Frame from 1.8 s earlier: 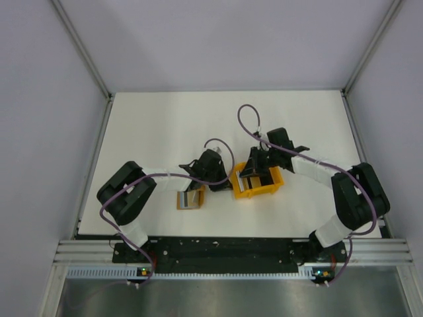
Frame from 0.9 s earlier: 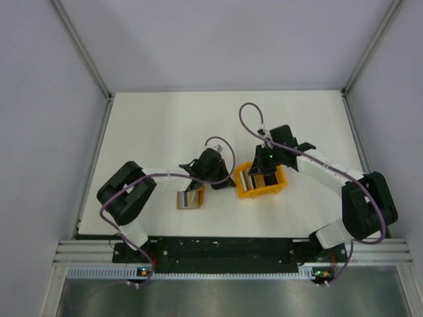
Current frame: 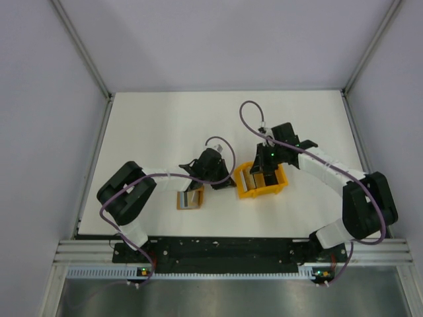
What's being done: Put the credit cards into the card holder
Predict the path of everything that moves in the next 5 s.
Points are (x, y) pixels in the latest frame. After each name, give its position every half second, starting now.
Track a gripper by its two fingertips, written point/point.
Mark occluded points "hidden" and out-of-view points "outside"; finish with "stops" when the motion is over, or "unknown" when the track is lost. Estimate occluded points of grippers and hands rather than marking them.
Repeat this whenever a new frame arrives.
orange card holder with clear sleeves: (190, 197) (190, 197) (190, 197) (190, 197) (190, 197) (190, 197) (190, 197) (190, 197) (192, 197) (199, 198) (202, 198)
gold credit card: (252, 180) (254, 180) (254, 181) (254, 180) (253, 175) (251, 170) (235, 167) (195, 173) (194, 186) (202, 194) (204, 195)
robot's left gripper: (235, 185)/(235, 185) (237, 183)/(237, 183) (237, 183)/(237, 183) (237, 183)/(237, 183) (237, 183)/(237, 183) (237, 166)/(238, 166) (191, 160)/(195, 159) (164, 187)/(167, 185) (169, 195)/(176, 190) (178, 196)/(187, 191) (187, 194)/(190, 192)
robot's right gripper: (251, 172)/(251, 172) (254, 175)/(254, 175) (250, 178)/(250, 178) (249, 180)/(250, 180) (253, 181)/(253, 181) (260, 165)/(260, 165) (239, 165)/(239, 165) (191, 173)/(191, 173) (198, 184)/(198, 184) (207, 189)/(207, 189) (206, 190)/(206, 190)

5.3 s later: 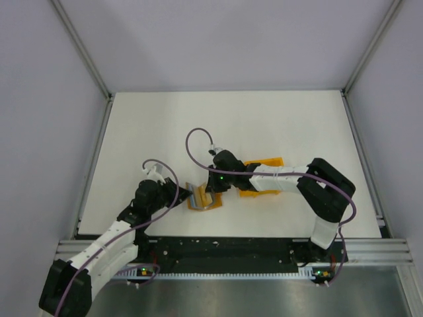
gold credit card: (205, 195) (206, 195) (206, 195) (207, 195) (208, 188) (207, 187) (207, 191) (206, 195) (205, 196) (203, 195) (200, 195)
robot's right gripper: (206, 190)/(206, 190) (206, 191)/(206, 191) (206, 191)/(206, 191) (207, 190)/(207, 190) (215, 174)/(215, 174) (206, 194)/(206, 194) (204, 193)/(204, 193) (206, 192)/(206, 192) (204, 193)/(204, 193) (203, 189)/(203, 189) (202, 191)/(202, 191)

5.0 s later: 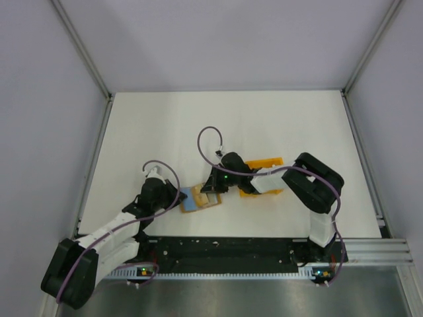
gold credit card: (200, 195) (198, 199) (198, 201) (199, 201) (199, 201) (198, 204) stops
robot's right gripper: (202, 190)/(202, 190) (199, 196)/(199, 196) (201, 196)/(201, 196) (202, 195)/(202, 195) (200, 197)/(202, 197) (198, 203)/(202, 204) (193, 205)/(198, 206) (198, 199)/(202, 200) (199, 201)/(203, 202) (196, 202)/(200, 202) (201, 189)/(208, 188)

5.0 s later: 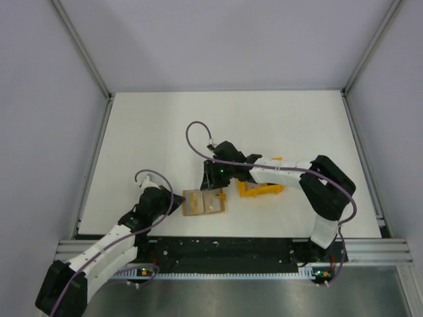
robot's left gripper: (182, 199)/(183, 198) (174, 197)/(188, 187) (191, 179)/(210, 173) (214, 176)/(233, 172) (217, 178)/(236, 175) (218, 177)/(236, 174) (219, 177)/(237, 174) stops
robot's right gripper: (201, 189)/(208, 188) (216, 178)/(224, 177) (254, 170)/(264, 171) (255, 175)/(265, 175) (253, 174)/(264, 172) (256, 173)/(265, 171) (253, 172)/(263, 172) (253, 176)/(264, 175) (258, 173)/(263, 172) (260, 171)/(263, 171) (257, 172)/(259, 172)

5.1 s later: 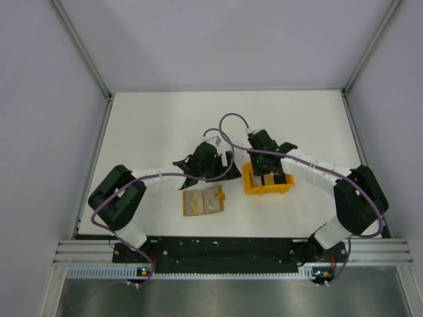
robot's left gripper: (223, 177)/(240, 175) (224, 178)/(241, 176) (224, 178)/(241, 176) (224, 179)/(241, 176) (225, 179)/(242, 176) (225, 179)/(242, 176) (225, 179)/(242, 177) (225, 179)/(242, 177) (226, 180)/(242, 177) (229, 180)/(244, 177) (234, 183)/(242, 181)

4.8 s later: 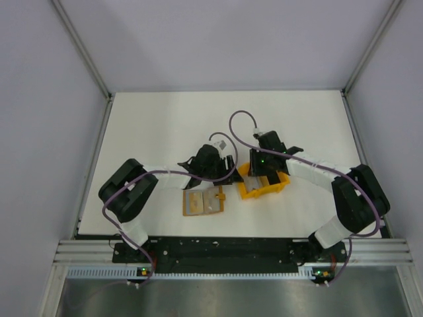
yellow plastic bin: (262, 180) (260, 182) (259, 183) (259, 184) (259, 184) (258, 184) stops
silver credit card: (252, 182) (249, 184) (249, 185) (249, 185) (249, 185) (247, 185) stops
robot's left gripper: (232, 182)/(243, 180) (235, 182)/(241, 181) (235, 182)/(241, 180) (235, 182)/(241, 181) (234, 181)/(240, 180) (234, 182)/(240, 180) (230, 183)/(236, 181) (226, 184)/(235, 181) (230, 180)/(230, 180) stops
robot's right gripper: (250, 174)/(255, 174) (248, 176)/(250, 176) (241, 176)/(242, 176) (240, 176)/(242, 176) (243, 186)/(244, 186) (239, 184)/(244, 184) (235, 184)/(240, 184) (235, 186)/(239, 186) (232, 183)/(237, 184) stops

